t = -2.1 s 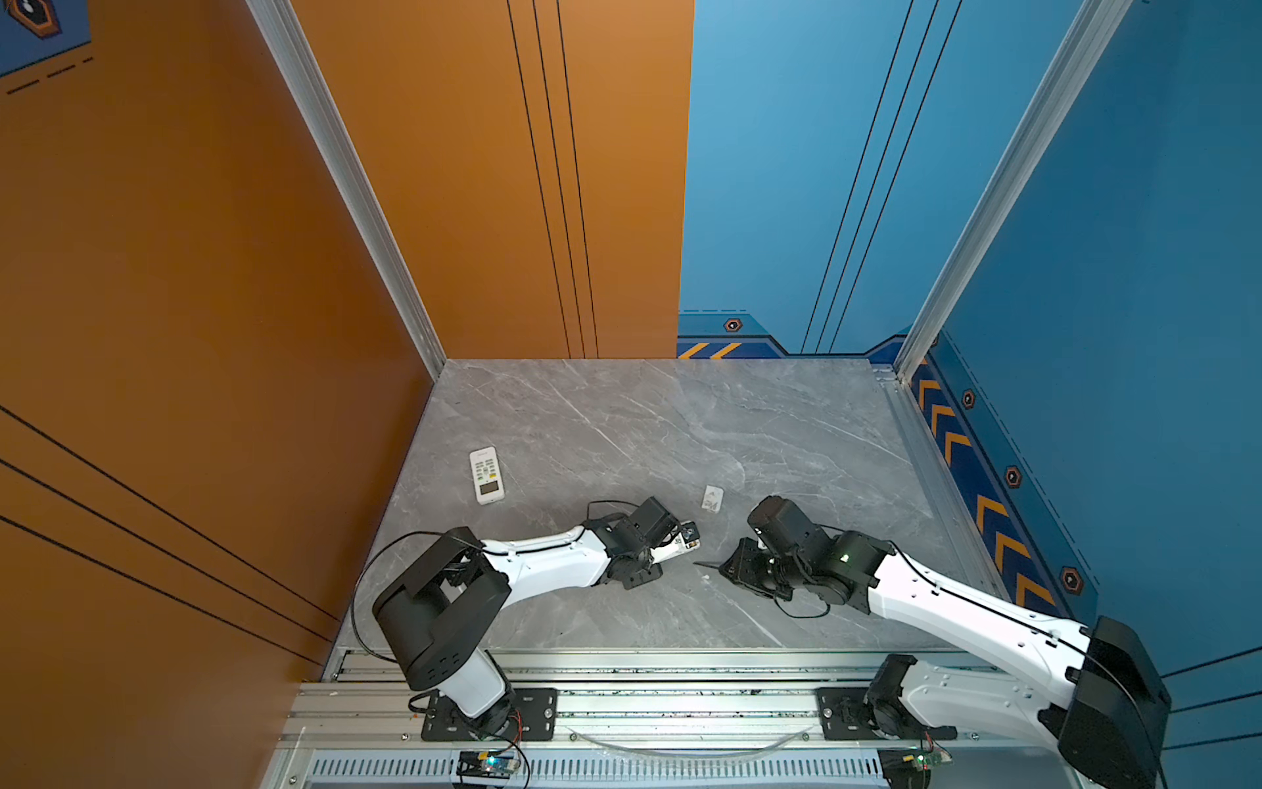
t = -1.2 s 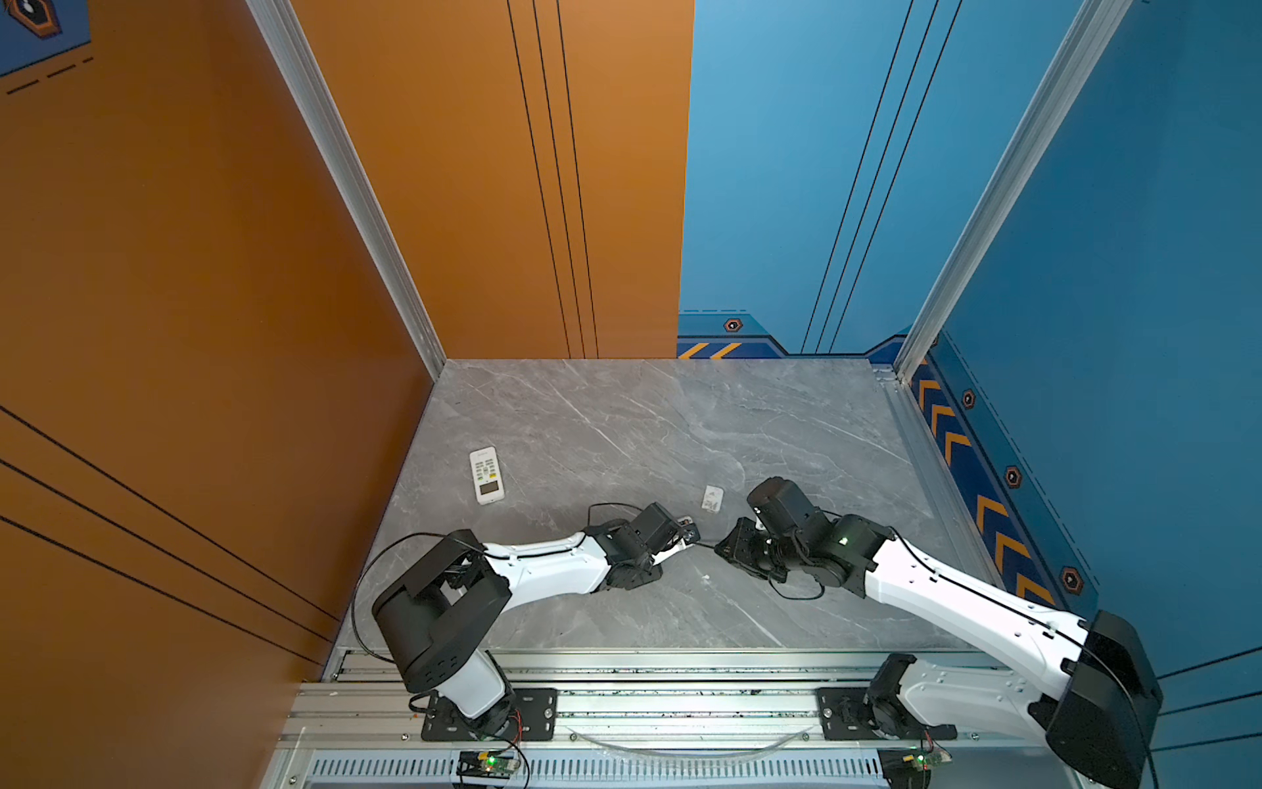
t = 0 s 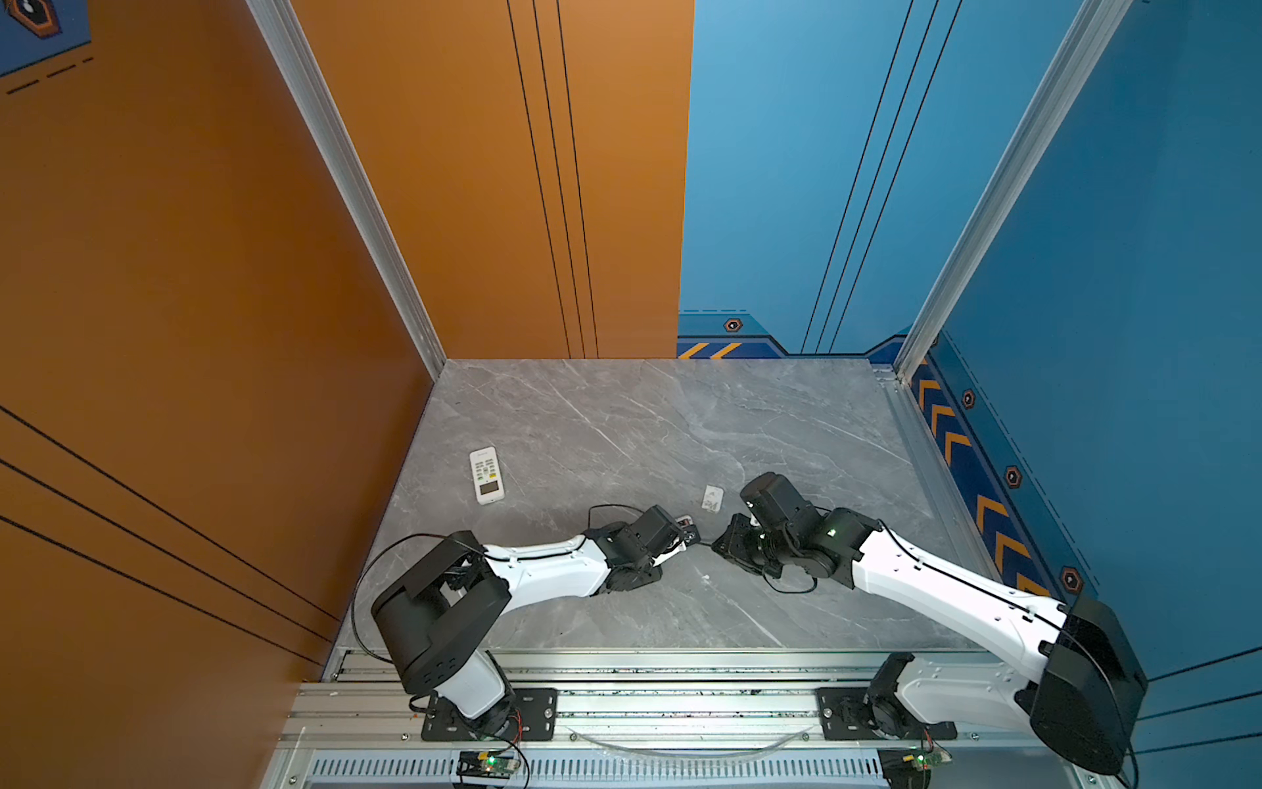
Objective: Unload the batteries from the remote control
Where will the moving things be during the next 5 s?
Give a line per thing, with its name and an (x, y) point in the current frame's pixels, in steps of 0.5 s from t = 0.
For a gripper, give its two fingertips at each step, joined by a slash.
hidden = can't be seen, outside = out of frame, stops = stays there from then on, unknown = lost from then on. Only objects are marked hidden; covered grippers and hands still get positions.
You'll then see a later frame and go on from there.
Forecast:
white remote control with open battery compartment: (661, 550) (660, 550) (654, 548) (645, 544) (646, 545) (650, 546) (651, 547) (652, 548) (646, 543) (639, 532) (643, 527)
robot's left gripper: (637, 536)/(646, 562) (635, 534)/(645, 561) (627, 533)/(637, 559) (618, 536)/(629, 562) (623, 536)/(633, 562) (625, 534)/(634, 560) (627, 533)/(637, 559) (630, 534)/(639, 560) (626, 535)/(636, 562) (610, 523)/(621, 549) (616, 518)/(628, 542)
robot's right gripper: (714, 547)/(725, 553) (713, 548)/(724, 554) (702, 542)/(712, 548) (687, 542)/(699, 547) (691, 543)/(703, 547) (694, 542)/(706, 547) (697, 540)/(709, 544) (703, 539)/(715, 544) (694, 541)/(706, 546) (682, 547)/(692, 551) (686, 546)/(696, 549)

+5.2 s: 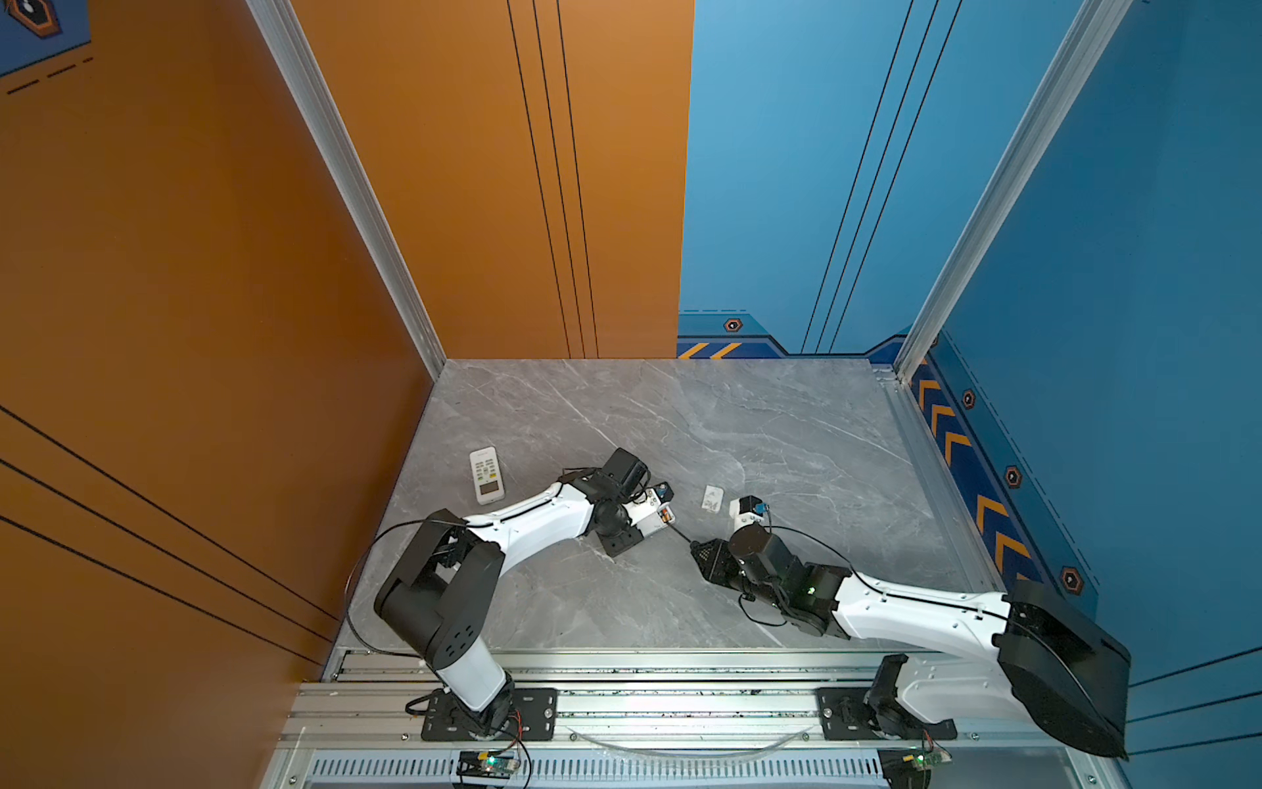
white remote control with open battery compartment: (645, 525) (649, 523) (653, 524) (657, 525) (663, 535) (676, 558) stops
black screwdriver: (694, 544) (698, 546) (702, 548) (704, 548) (706, 535) (719, 512) (764, 524) (746, 530) (734, 544) (726, 555) (724, 559)
robot's left gripper: (621, 523)/(633, 547) (624, 525)/(637, 548) (627, 528)/(639, 550) (630, 528)/(642, 551) (640, 546)/(651, 569) stops
robot's right gripper: (693, 549)/(703, 553) (697, 551)/(707, 554) (702, 551)/(711, 554) (706, 550)/(715, 554) (706, 523)/(714, 527) (721, 518)/(729, 523) (768, 533)/(776, 539) (746, 536)/(755, 543) (722, 550)/(733, 556) stops

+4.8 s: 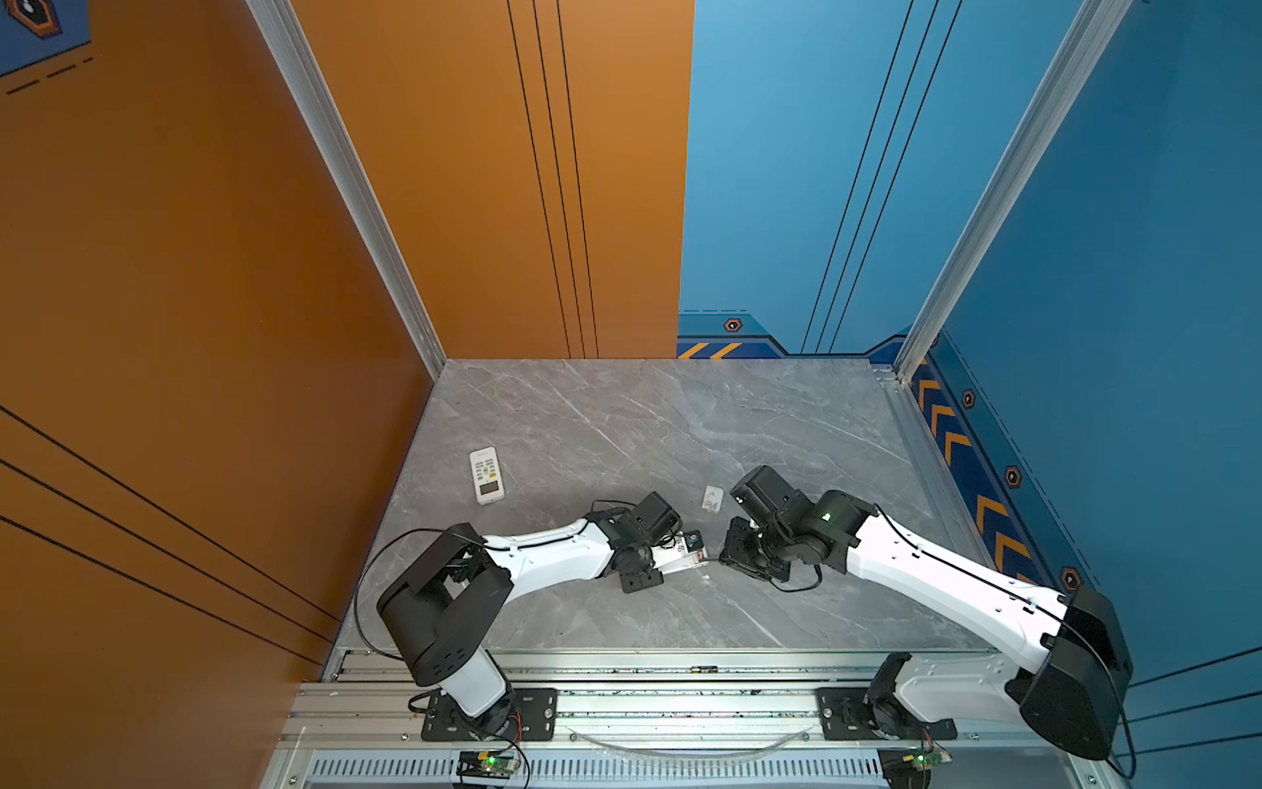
black screwdriver: (724, 558) (724, 560) (725, 558) (724, 550) (722, 552) (720, 558) (720, 560) (721, 561) (722, 562) (729, 557) (752, 536)
robot's right gripper: (721, 559)/(734, 565) (722, 560)/(735, 566) (724, 565)/(737, 570) (722, 550)/(734, 556) (719, 552)/(731, 558) (719, 556)/(731, 562) (718, 557)/(731, 561) (710, 565)/(724, 568) (723, 572)/(734, 574) (727, 566)/(738, 568) (749, 545)/(760, 549)

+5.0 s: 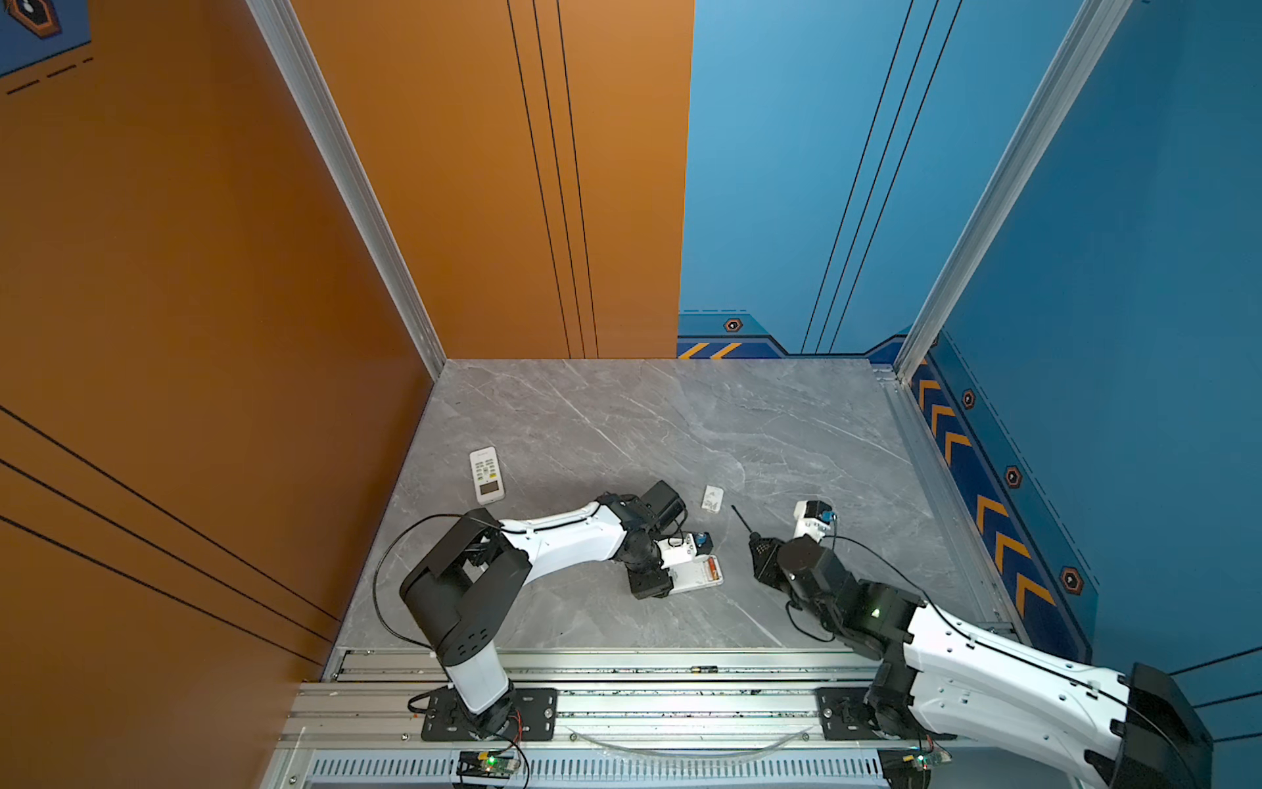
black screwdriver: (753, 535) (739, 556) (731, 558) (725, 559) (725, 559) (725, 557) (718, 556) stops
robot's right gripper: (752, 541)/(762, 546) (738, 561)/(750, 566) (730, 561)/(743, 565) (724, 559)/(737, 563) (723, 560)/(735, 564) (725, 558)/(739, 561) (719, 555)/(733, 557) stops

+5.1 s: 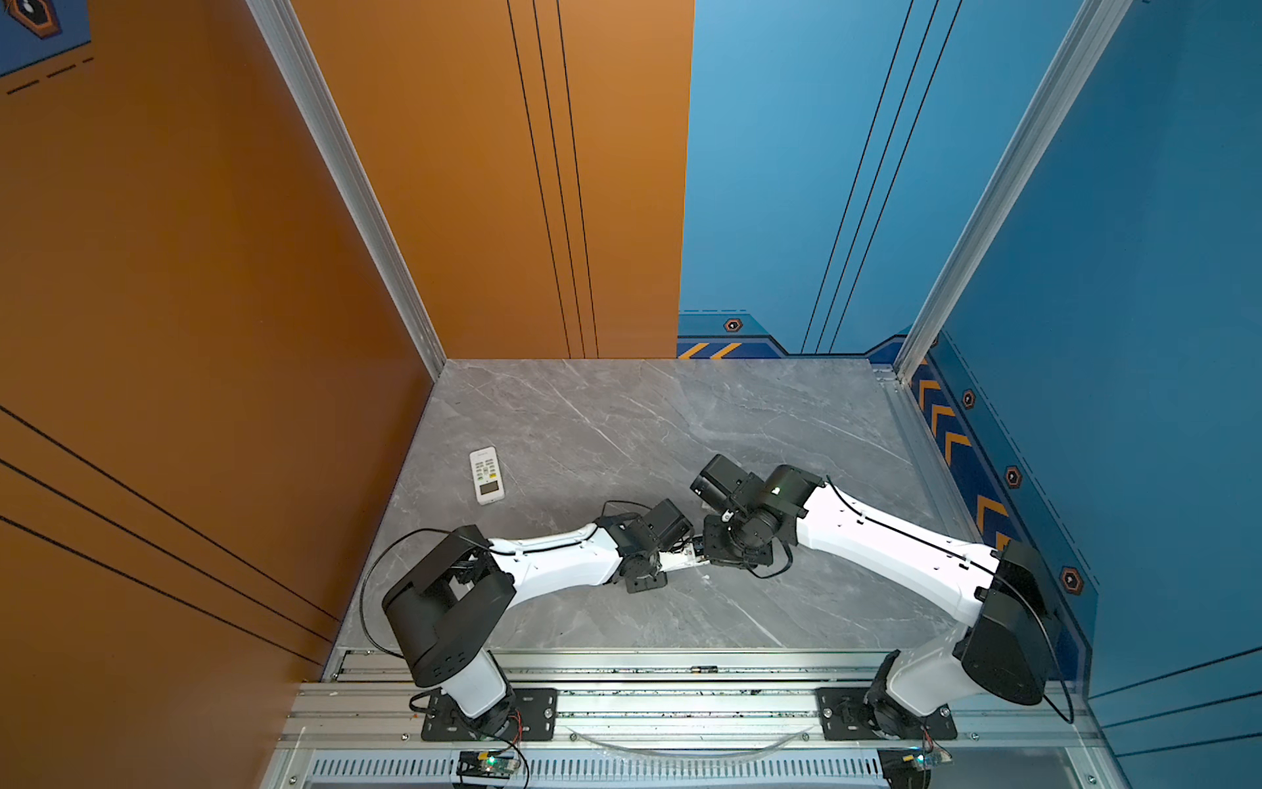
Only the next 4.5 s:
black screwdriver: (708, 554) (693, 556) (689, 560) (745, 547) (717, 573) (716, 568) (714, 566) (713, 562) (710, 559) (706, 554)

